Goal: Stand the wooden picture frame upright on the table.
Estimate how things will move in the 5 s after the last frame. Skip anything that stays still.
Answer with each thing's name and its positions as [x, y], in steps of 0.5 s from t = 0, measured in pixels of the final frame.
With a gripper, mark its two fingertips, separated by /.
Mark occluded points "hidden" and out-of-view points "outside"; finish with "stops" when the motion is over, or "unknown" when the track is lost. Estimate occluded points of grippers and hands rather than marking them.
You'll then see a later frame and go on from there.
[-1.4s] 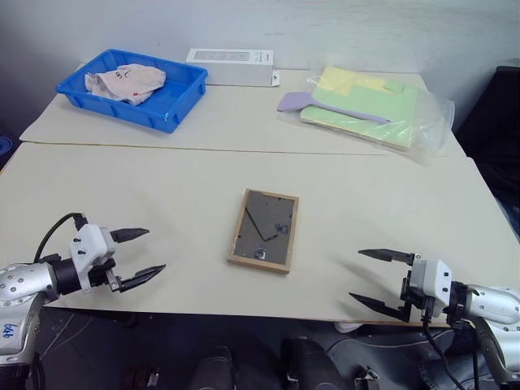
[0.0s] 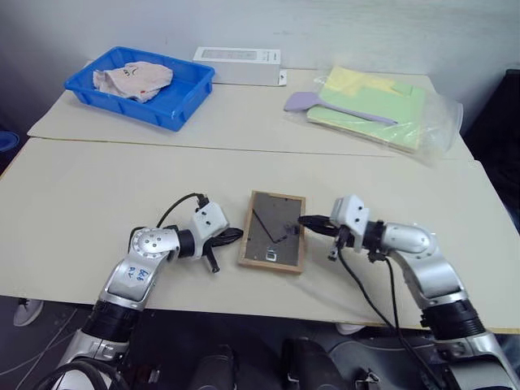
wooden picture frame: [275, 231] [275, 231] [276, 232] [279, 232] [279, 231] [279, 230] [275, 228] [270, 224] [259, 221] [250, 224] [254, 227]
left gripper: [243, 232]/[243, 234] [242, 235]/[241, 237] [227, 239]/[222, 242] [262, 238]/[249, 243] [263, 238]/[250, 243] [264, 239]/[252, 243] [267, 236]/[259, 241] [271, 237]/[265, 242] [257, 239]/[252, 243] [247, 248]/[243, 252] [253, 252]/[248, 256]
right gripper: [298, 219]/[298, 221] [307, 223]/[307, 226] [318, 241]/[318, 243] [308, 244]/[308, 247] [309, 244]/[309, 247] [309, 244]/[309, 246] [304, 245]/[304, 247] [297, 246]/[297, 248] [310, 238]/[308, 252] [296, 211]/[290, 239] [263, 205]/[252, 235]

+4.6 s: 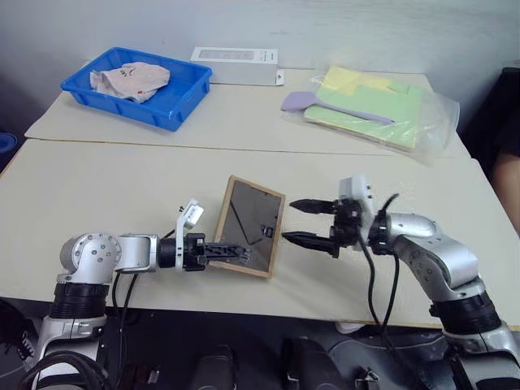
wooden picture frame: [249, 226] [255, 227] [268, 233] [265, 232] [263, 230] [264, 226] [271, 216] [304, 175] [318, 174] [328, 173] [339, 174]
left gripper: [247, 251]/[243, 255] [254, 253]/[249, 256] [262, 252]/[258, 255] [259, 246]/[254, 249] [256, 240]/[251, 243] [237, 224]/[231, 228] [194, 192]/[188, 198] [180, 186]/[194, 205] [196, 193]/[209, 224] [200, 200]/[212, 235] [192, 209]/[205, 244]
right gripper: [288, 204]/[281, 235] [257, 206]/[245, 235] [279, 214]/[264, 259] [283, 207]/[275, 241] [288, 200]/[286, 223] [290, 198]/[291, 217] [298, 199]/[294, 220] [316, 199]/[300, 210] [320, 204]/[303, 211] [326, 208]/[309, 216] [338, 215]/[321, 228]

